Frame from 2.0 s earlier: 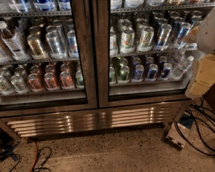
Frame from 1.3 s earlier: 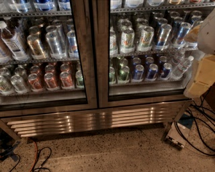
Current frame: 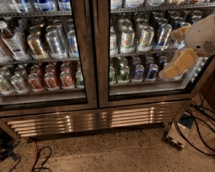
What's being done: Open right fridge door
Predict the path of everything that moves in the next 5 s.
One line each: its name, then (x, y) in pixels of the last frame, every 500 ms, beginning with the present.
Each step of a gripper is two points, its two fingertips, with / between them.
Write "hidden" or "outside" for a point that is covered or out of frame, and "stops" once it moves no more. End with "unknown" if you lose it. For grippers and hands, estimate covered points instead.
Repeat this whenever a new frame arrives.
robot gripper: (170, 35)/(160, 75) (147, 30)/(140, 69) (137, 29)/(133, 67) (130, 26)/(128, 64) (121, 15)/(119, 58) (112, 9)/(111, 51) (108, 8)/(106, 45) (106, 6)/(104, 40) (106, 4)/(106, 35) (106, 6)/(105, 36) (103, 7)/(102, 37)

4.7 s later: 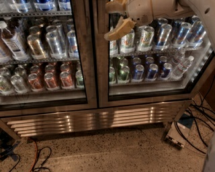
robot gripper: (106, 7)/(105, 37) (101, 7)/(100, 37) (97, 7)/(96, 38) (93, 7)/(93, 38) (93, 7)/(93, 38) (93, 7)/(93, 38) (93, 7)/(92, 31) (93, 7)/(92, 22) (93, 9)/(93, 16) (93, 9)/(93, 15) (93, 9)/(93, 14)

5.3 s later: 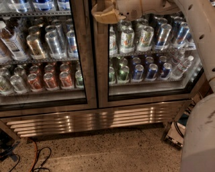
steel-framed glass fridge door: (153, 50) (153, 50) (153, 50) (153, 50) (153, 50) (153, 49) (153, 48) (152, 47) (152, 46) stops
robot gripper: (93, 9)/(92, 13) (93, 7)/(92, 11) (93, 5)/(92, 9) (93, 4)/(92, 8) (93, 3)/(92, 7) (93, 2)/(92, 6) (94, 2)/(93, 4) (95, 1)/(94, 3) (96, 0)/(95, 2) stops

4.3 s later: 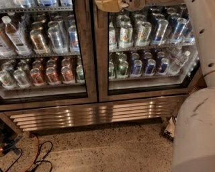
robot gripper: (96, 0)/(95, 1) (97, 0)/(96, 1) (97, 0)/(97, 1) (98, 0)/(98, 4) (99, 0)/(99, 12) (100, 0)/(100, 20) (99, 0)/(98, 20) (96, 0)/(94, 15) (95, 0)/(95, 2) stops

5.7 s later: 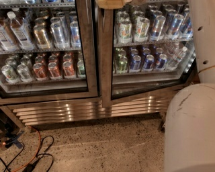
robot gripper: (97, 0)/(96, 1) (98, 0)/(97, 1) (100, 0)/(99, 1) (101, 0)/(100, 1) (102, 0)/(102, 1) (104, 0)/(104, 1) (105, 0)/(105, 1) (106, 0)/(106, 1) (107, 0)/(106, 3) (106, 0)/(105, 4) (111, 0)/(109, 15)

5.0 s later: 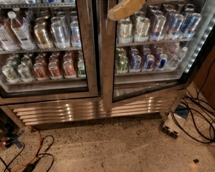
robot gripper: (111, 0)/(109, 15) (118, 0)/(117, 13) (126, 0)/(124, 12) (131, 0)/(130, 11) outside outside outside outside outside (151, 0)/(146, 8) (139, 0)/(134, 21)

